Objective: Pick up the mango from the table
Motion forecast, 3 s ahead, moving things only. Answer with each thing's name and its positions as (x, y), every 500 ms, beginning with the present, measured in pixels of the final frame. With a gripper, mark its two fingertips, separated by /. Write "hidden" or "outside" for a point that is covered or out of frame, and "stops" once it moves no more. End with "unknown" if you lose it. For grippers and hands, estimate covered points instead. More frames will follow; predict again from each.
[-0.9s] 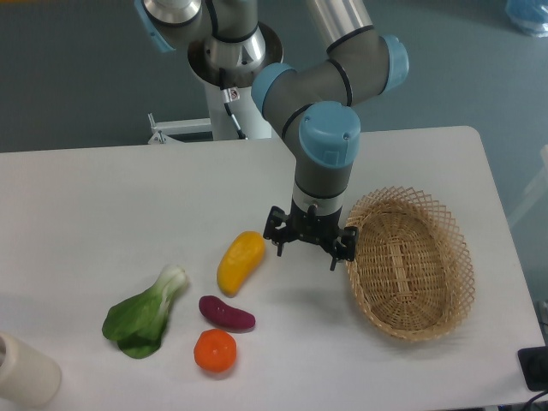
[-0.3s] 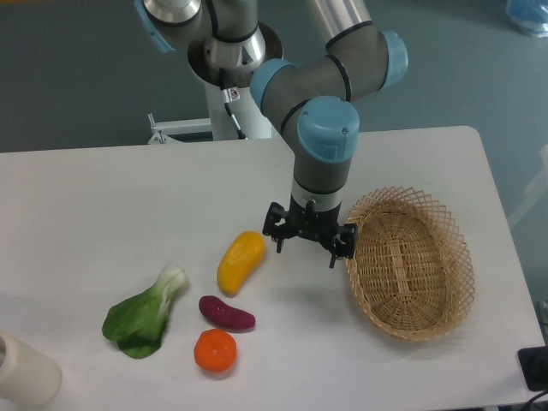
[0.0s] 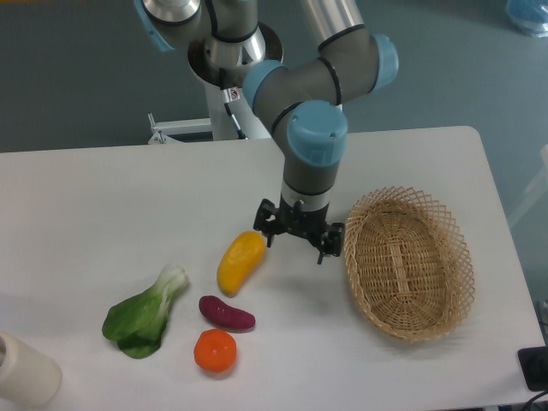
yellow mango: (240, 262) (240, 262) (240, 262) (240, 262) (247, 268) (272, 267) (298, 261)
gripper: (319, 260)/(273, 245) (272, 264)/(231, 245) (264, 262)/(225, 242) (256, 265)/(221, 247) (248, 265)/(229, 255) (289, 272)/(266, 263) (333, 241)/(309, 229)

